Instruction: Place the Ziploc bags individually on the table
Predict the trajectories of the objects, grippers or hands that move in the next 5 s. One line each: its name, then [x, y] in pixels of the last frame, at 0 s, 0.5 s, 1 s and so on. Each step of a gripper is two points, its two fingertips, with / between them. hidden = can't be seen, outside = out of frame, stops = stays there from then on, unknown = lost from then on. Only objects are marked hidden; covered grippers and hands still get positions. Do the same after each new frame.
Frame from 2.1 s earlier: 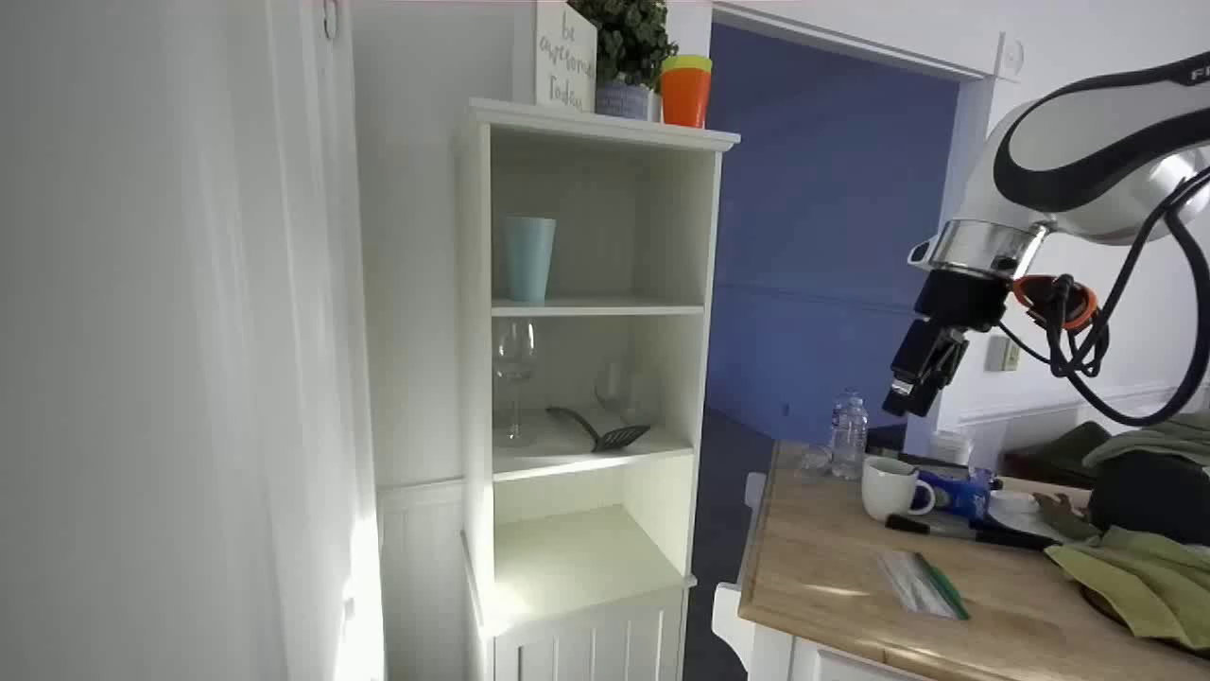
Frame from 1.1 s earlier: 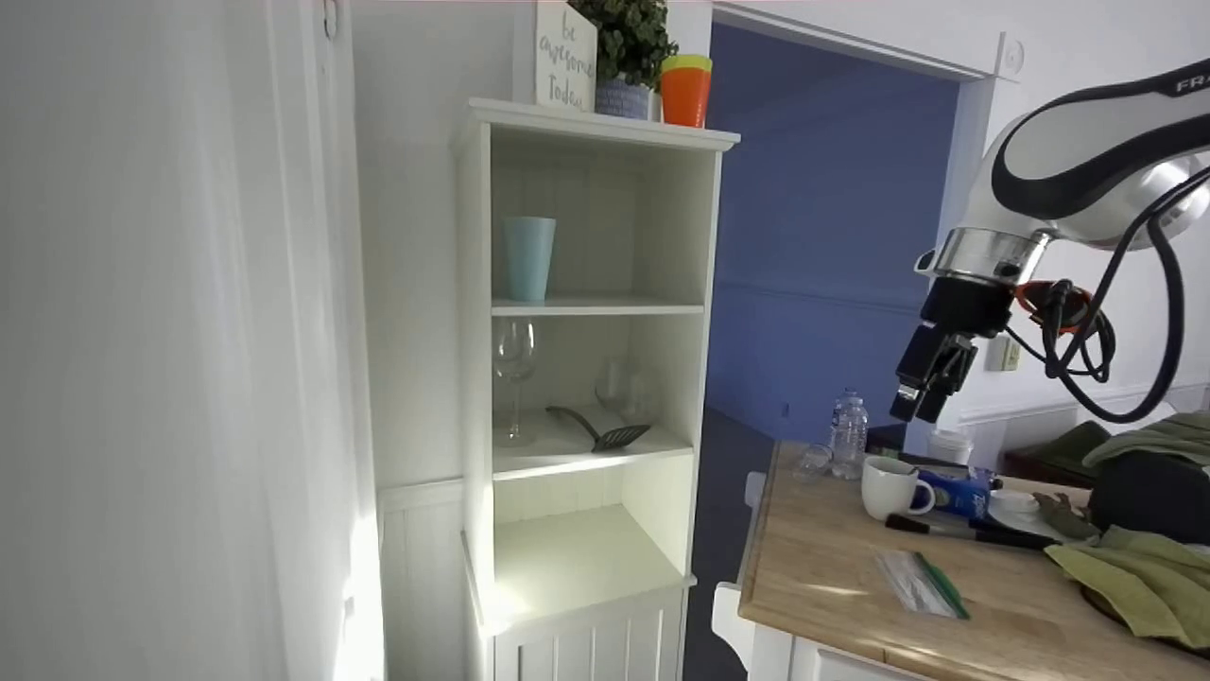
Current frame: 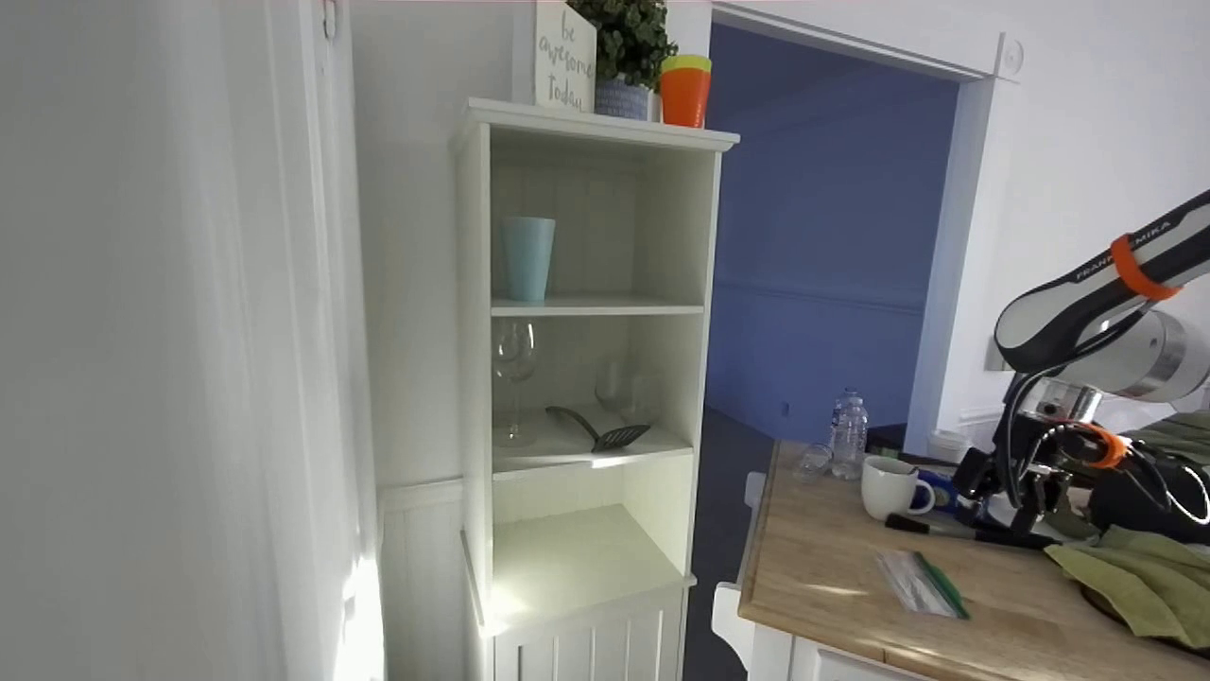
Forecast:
clear Ziploc bag with green seal: [923, 583] [923, 583] [923, 583] [923, 583] [923, 583] [923, 583] [922, 583] [919, 583] [917, 581] [913, 579] [892, 524]
clear Ziploc bag with green seal: [925, 585] [925, 585] [925, 585] [925, 585] [925, 585] [925, 585] [924, 585] [921, 585] [919, 583] [915, 581] [896, 532]
gripper: [1017, 534]/[965, 524] [1013, 546]/[960, 537] [1007, 556]/[953, 545] [990, 569]/[938, 554] [965, 577]/[927, 565] [946, 583]/[924, 577] [939, 580]/[922, 576] [937, 579]/[919, 574] [924, 572]/[919, 570] [917, 564]/[914, 563] [893, 505]/[891, 505]

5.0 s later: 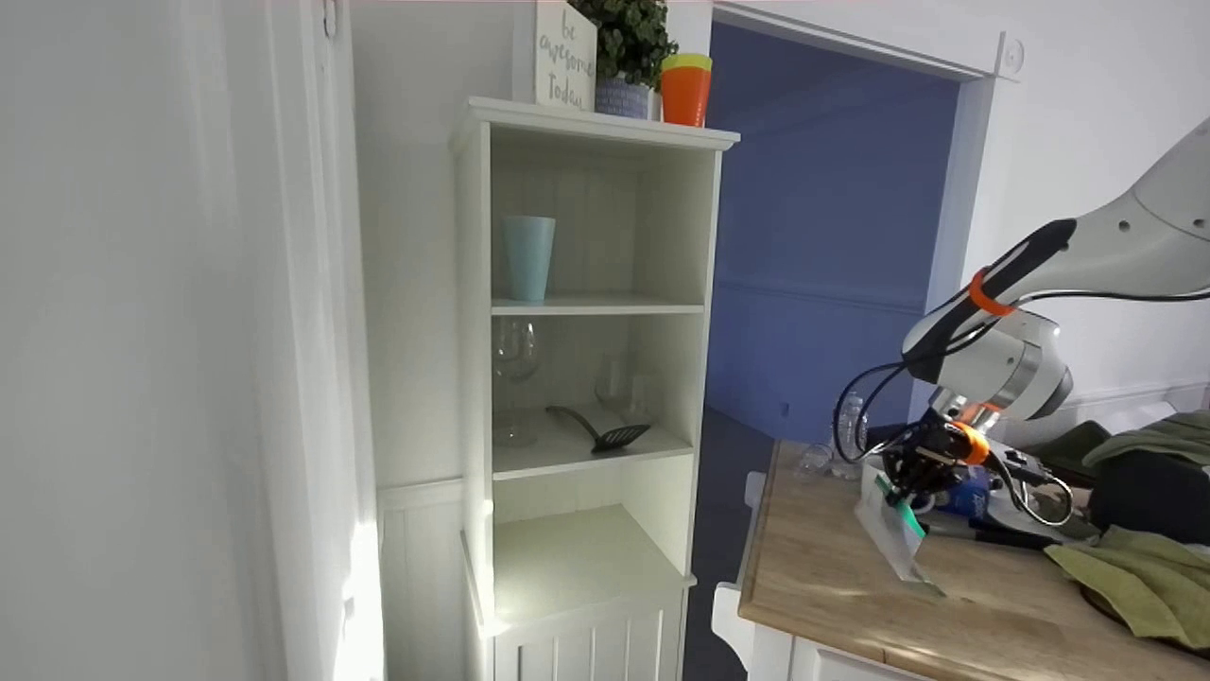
clear Ziploc bag with green seal: [892, 524] [869, 473] [883, 477] [950, 504] [1027, 520] [1023, 577] [1003, 593] [978, 599] [950, 587] [920, 566] [890, 545]
clear Ziploc bag with green seal: [896, 532] [867, 483] [881, 486] [945, 525] [989, 573] [1000, 592] [996, 599] [988, 604] stops
gripper: [893, 505]/[891, 505] [877, 438]/[875, 438] [893, 436]/[892, 435] [955, 469]/[954, 468] [1029, 498]/[1027, 498] [1014, 540]/[1012, 540] [968, 577]/[959, 578] [956, 583]/[934, 585] [948, 585]/[939, 586] [938, 579]/[937, 579] [884, 505]/[883, 505]

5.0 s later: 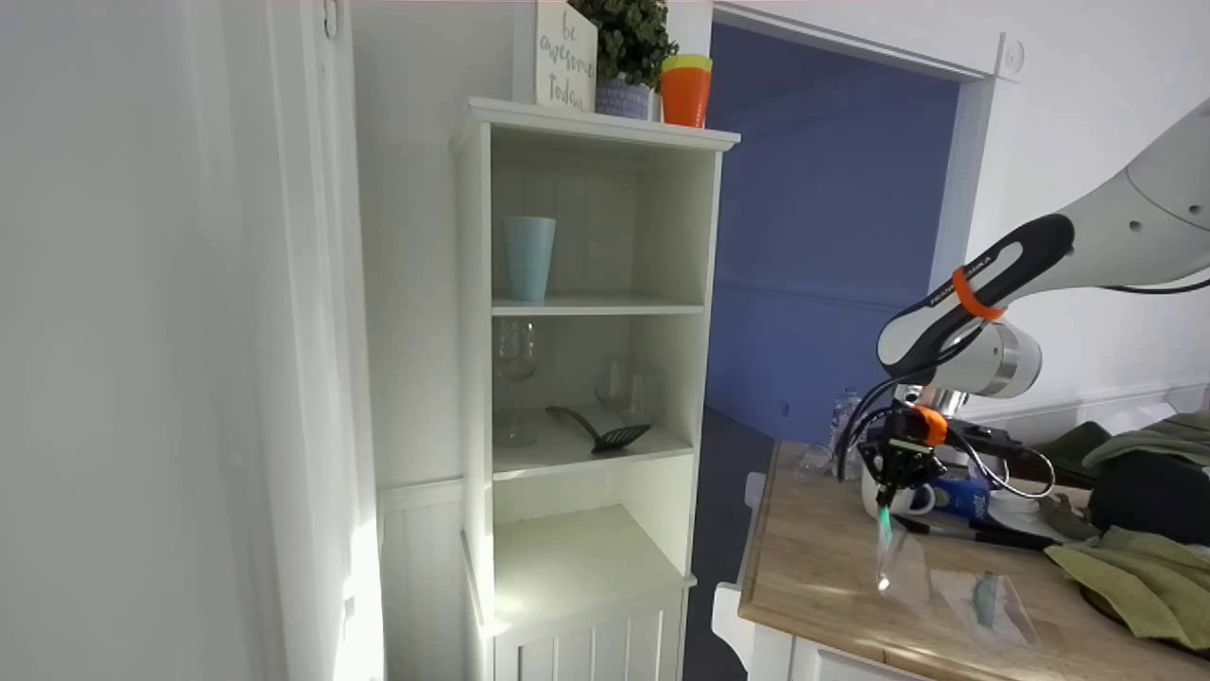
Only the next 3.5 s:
clear Ziploc bag with green seal: [890, 545] [879, 553] [867, 562] [856, 569] [848, 568] stops
gripper: [884, 505]/[883, 505] [860, 468]/[858, 468] [884, 511]/[882, 510] [904, 564]/[902, 563] [894, 579]/[891, 578] [930, 572]/[899, 562] [990, 532]/[930, 520] [991, 456]/[931, 446]

